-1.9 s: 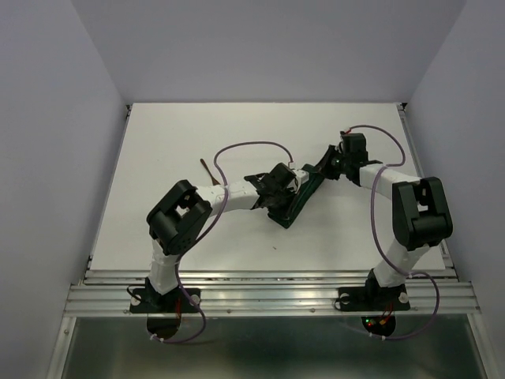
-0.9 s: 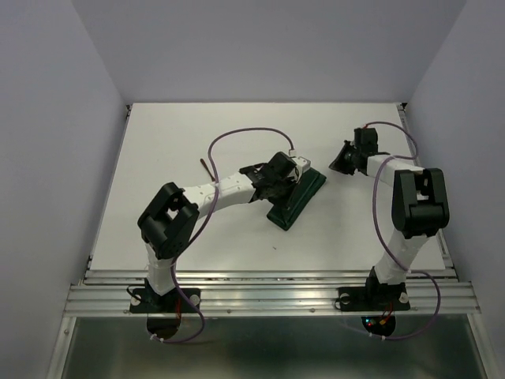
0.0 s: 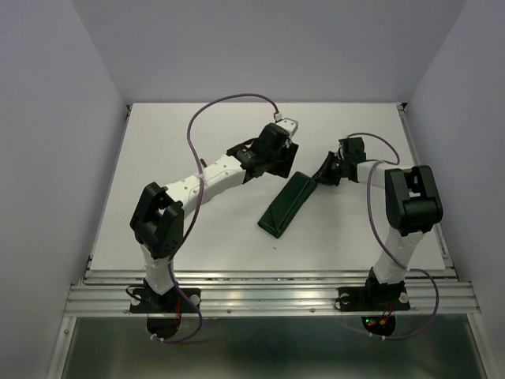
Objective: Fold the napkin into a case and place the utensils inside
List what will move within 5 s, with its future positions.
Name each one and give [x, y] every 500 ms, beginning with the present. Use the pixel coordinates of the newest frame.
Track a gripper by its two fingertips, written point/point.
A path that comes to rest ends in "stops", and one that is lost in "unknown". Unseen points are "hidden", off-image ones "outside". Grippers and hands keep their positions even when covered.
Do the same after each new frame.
dark green folded napkin: [288, 205] [284, 208] [284, 208] [284, 208] [284, 208] [284, 208] [283, 210] [281, 213] stops
robot's left gripper: [272, 162]/[288, 169] [283, 172]/[300, 181] [296, 180]/[313, 192] [299, 187]/[314, 197] [303, 188]/[312, 194] [306, 190]/[308, 192] [309, 193]/[309, 193] [302, 188]/[302, 188] [302, 193]/[302, 193] [300, 184]/[300, 184] [299, 185]/[299, 185]
robot's right gripper: [311, 179]/[311, 179] [325, 177]/[329, 179] [342, 193]/[348, 198] [343, 199]/[349, 204] [342, 199]/[348, 204] [341, 199]/[347, 204] [339, 199]/[345, 203] [330, 196]/[336, 200] [305, 196]/[311, 197] [299, 196]/[304, 197] [299, 195]/[304, 196]

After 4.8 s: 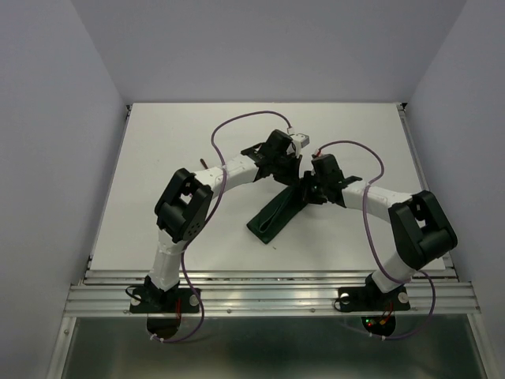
robot's left gripper: [299, 184]/[299, 184] [299, 185]/[299, 185] [300, 185]/[300, 185] [297, 192]/[297, 192] [297, 195]/[297, 195] [293, 200]/[293, 200] [295, 199]/[295, 199] [297, 198]/[297, 198] [299, 200]/[299, 200] [296, 202]/[302, 203] [293, 201]/[301, 204]
robot's right gripper: [299, 198]/[304, 199] [300, 194]/[305, 194] [302, 196]/[302, 196] [303, 194]/[303, 194] [304, 194]/[304, 194] [303, 192]/[303, 192] [301, 190]/[301, 190] [299, 190]/[299, 190] [299, 194]/[299, 194] stops

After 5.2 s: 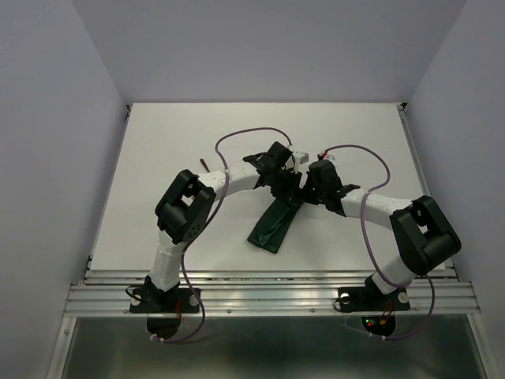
robot's left gripper: [295, 204]/[298, 205] [287, 201]/[299, 206] [290, 202]/[290, 202] [287, 197]/[287, 197] [288, 208]/[288, 208] [293, 207]/[293, 207] [293, 202]/[293, 202] [297, 197]/[297, 197] [299, 200]/[299, 200] [303, 203]/[303, 203] [303, 194]/[303, 194]

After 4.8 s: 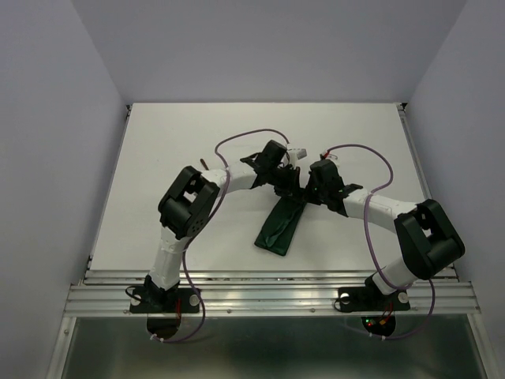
robot's left gripper: [303, 201]/[303, 201] [291, 186]/[291, 186] [284, 185]/[284, 185] [287, 190]/[287, 190] [292, 196]/[292, 196] [296, 198]/[296, 198] [300, 198]/[300, 198] [301, 198]/[301, 198] [271, 191]/[271, 191] [259, 209]/[259, 209] [274, 214]/[274, 214]

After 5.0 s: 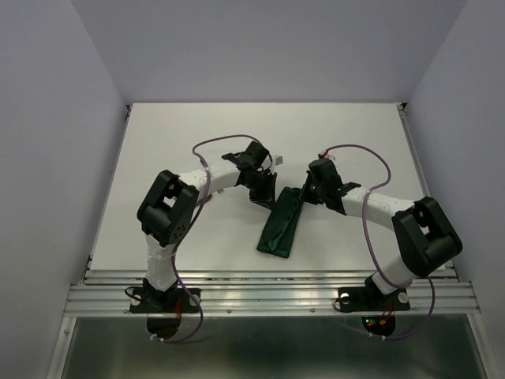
dark green folded napkin: [282, 223] [282, 223] [282, 222] [281, 222] [281, 222] [283, 222] [284, 222] [284, 221] [286, 211] stops
robot's left gripper: [276, 210]/[276, 210] [286, 194]/[286, 194] [298, 199]/[298, 199] [301, 200]/[301, 200] [291, 197]/[291, 197] [288, 200]/[288, 200] [295, 200]/[295, 200] [295, 199]/[295, 199] [297, 185]/[297, 185] [295, 179]/[295, 179] [273, 195]/[281, 197]
robot's right gripper: [300, 194]/[300, 194] [300, 194]/[300, 194] [299, 195]/[299, 195] [300, 195]/[300, 195] [300, 194]/[300, 194] [299, 194]/[299, 194] [299, 196]/[299, 196] [299, 195]/[299, 195] [301, 183]/[304, 184] [303, 176]/[313, 179] [302, 211]/[311, 215]

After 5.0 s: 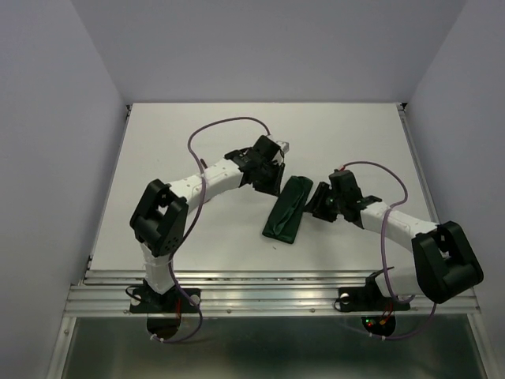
robot's left gripper: [273, 193]/[280, 195] [276, 206]/[286, 212] [282, 213]/[293, 223] [281, 219]/[291, 229] [280, 221]/[287, 229] [282, 226]/[282, 226] [287, 224]/[287, 224] [292, 226]/[292, 226] [291, 225]/[291, 225] [291, 224]/[296, 228] [292, 223]/[298, 228]
robot's right gripper: [303, 209]/[311, 214] [295, 220]/[300, 224] [295, 221]/[297, 223] [295, 221]/[297, 223] [294, 220]/[297, 223] [295, 222]/[295, 222] [292, 222]/[292, 222] [290, 222]/[290, 222] [290, 222]/[290, 222] [292, 222]/[295, 225] [294, 221]/[299, 225]

